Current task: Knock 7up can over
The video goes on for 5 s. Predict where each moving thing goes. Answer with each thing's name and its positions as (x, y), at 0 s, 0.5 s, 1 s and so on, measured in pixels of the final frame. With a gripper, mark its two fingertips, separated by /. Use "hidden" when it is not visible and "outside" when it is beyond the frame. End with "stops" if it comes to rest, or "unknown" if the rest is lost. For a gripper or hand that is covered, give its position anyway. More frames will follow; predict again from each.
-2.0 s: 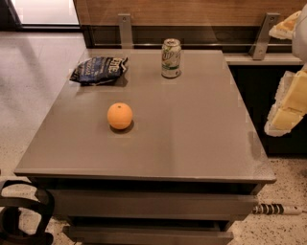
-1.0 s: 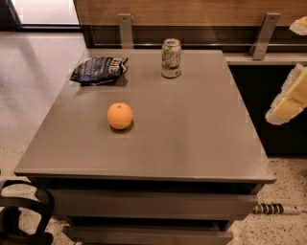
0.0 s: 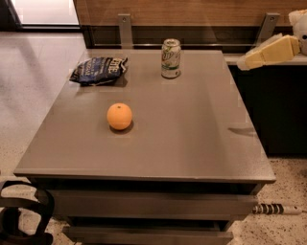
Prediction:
robot gripper: (240, 64)/(291, 17) (228, 46)/(278, 6) (214, 41)/(262, 2) (209, 40)/(255, 4) (200, 42)/(240, 9) (190, 48)/(227, 19) (177, 55)/(209, 30) (171, 60)/(201, 36) (166, 63)/(196, 41) (162, 64)/(187, 45) (161, 61)/(177, 48)

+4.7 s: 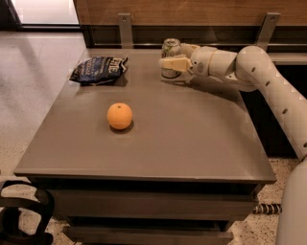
7up can: (171, 58) (170, 58) (169, 58) (170, 56) (174, 53) (180, 48) (186, 44) (189, 53) (187, 62) (184, 68) (179, 70)
robot gripper: (161, 63)/(181, 46) (162, 60)/(175, 49) (162, 59)/(172, 50) (162, 58)/(172, 48) (166, 55)/(174, 45) (171, 51)/(178, 41) (177, 47)/(181, 37) (179, 57)/(184, 46) (177, 65)/(181, 54) (174, 72)/(178, 61) (168, 76)/(174, 64)

